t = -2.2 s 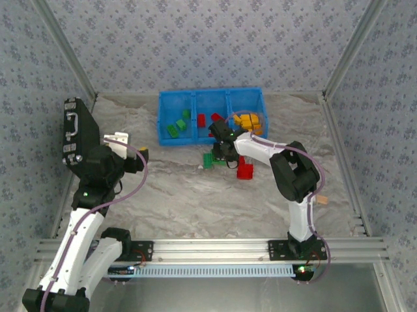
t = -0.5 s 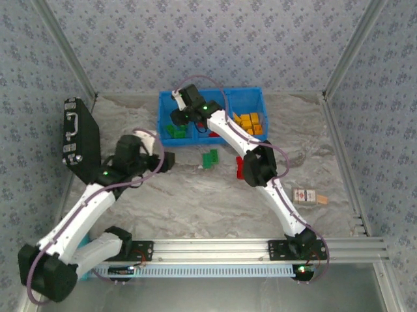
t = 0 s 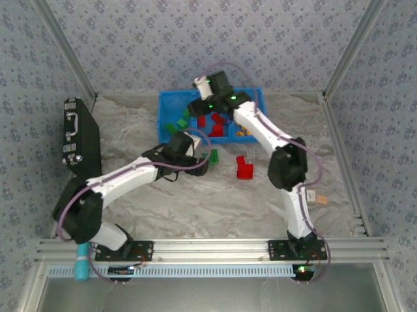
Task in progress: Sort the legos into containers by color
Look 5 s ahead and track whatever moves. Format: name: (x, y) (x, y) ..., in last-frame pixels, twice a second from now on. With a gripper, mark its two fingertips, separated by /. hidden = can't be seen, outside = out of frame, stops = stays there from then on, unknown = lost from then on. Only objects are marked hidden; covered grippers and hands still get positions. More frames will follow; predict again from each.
green lego brick: (207, 161) hidden hidden hidden hidden hidden (174, 130) (175, 129) (176, 130) stops
green lego brick: (214, 156) (214, 156) (215, 156) (217, 157) (217, 157) (217, 157) (217, 157) hidden hidden (168, 120) (168, 120)
robot's left gripper: (187, 159)/(205, 165) (201, 159)/(217, 164) (202, 164)/(213, 167) (197, 165)/(202, 167) (173, 122)/(179, 123) (169, 130)/(174, 130) (165, 123)/(180, 124) (112, 115)/(135, 115) (111, 138)/(135, 140) (113, 135)/(137, 138) (126, 137)/(149, 143)
robot's right gripper: (191, 108)/(204, 101) (238, 115)/(261, 107) (254, 114)/(273, 108) (252, 119)/(269, 116) (223, 156)/(237, 157) (207, 151)/(223, 155) (214, 157)/(221, 158) (193, 133)/(197, 132) (170, 117)/(175, 115) (168, 115)/(180, 108) (212, 140)/(227, 134)

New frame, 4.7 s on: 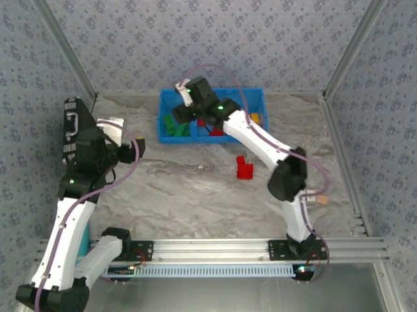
small red lego brick: (240, 161) hidden hidden hidden (240, 161) hidden hidden hidden hidden (210, 123) (210, 123)
robot's left gripper: (117, 135)/(140, 139) (131, 138)/(153, 145) (133, 134)/(154, 141) (132, 135)/(153, 142) (131, 136)/(153, 142) (131, 136)/(153, 142) (130, 136)/(152, 142) (132, 135)/(154, 140) (136, 134)/(157, 139) (139, 136)/(160, 141) (139, 139)/(160, 144)
robot's right gripper: (177, 112)/(191, 104) (231, 159)/(247, 154) (237, 162)/(254, 159) (233, 156)/(247, 154) (235, 160)/(245, 158) (235, 156)/(241, 154) (215, 115)/(221, 113) (214, 118)/(225, 113) (234, 141)/(255, 139) (236, 164)/(256, 166) (238, 169)/(255, 169)

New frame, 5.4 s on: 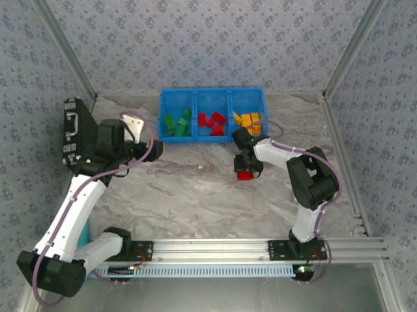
red lego brick: (245, 168) hidden hidden hidden (208, 131) stops
robot's left gripper: (139, 139)/(160, 144) (138, 139)/(159, 144) (137, 140)/(159, 146) (139, 134)/(161, 139) (144, 127)/(165, 132) (145, 124)/(166, 130) (145, 124)/(166, 130) (138, 125)/(160, 133) (133, 129)/(157, 137) (132, 130)/(156, 139) (126, 132)/(151, 141)
robot's right gripper: (240, 169)/(254, 169) (227, 125)/(241, 122) (205, 111)/(217, 107) (201, 114)/(216, 110) (207, 118)/(226, 112) (224, 148)/(245, 141) (237, 171)/(260, 169) (233, 176)/(255, 175) (237, 176)/(251, 176) (237, 169)/(250, 167) (222, 118)/(235, 115)

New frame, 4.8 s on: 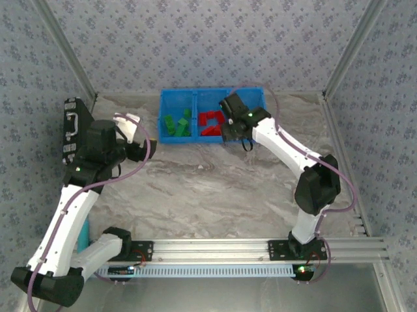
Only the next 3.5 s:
robot's left gripper: (127, 131)/(152, 140) (121, 133)/(147, 142) (120, 135)/(146, 143) (122, 135)/(148, 142) (109, 148)/(134, 147) (119, 152)/(142, 151) stops
robot's right gripper: (229, 134)/(242, 131) (210, 114)/(222, 110) (205, 114)/(218, 110) (206, 115)/(221, 109) (230, 125)/(253, 116) (254, 154)/(278, 149) (282, 160)/(306, 161) (274, 154)/(295, 153)

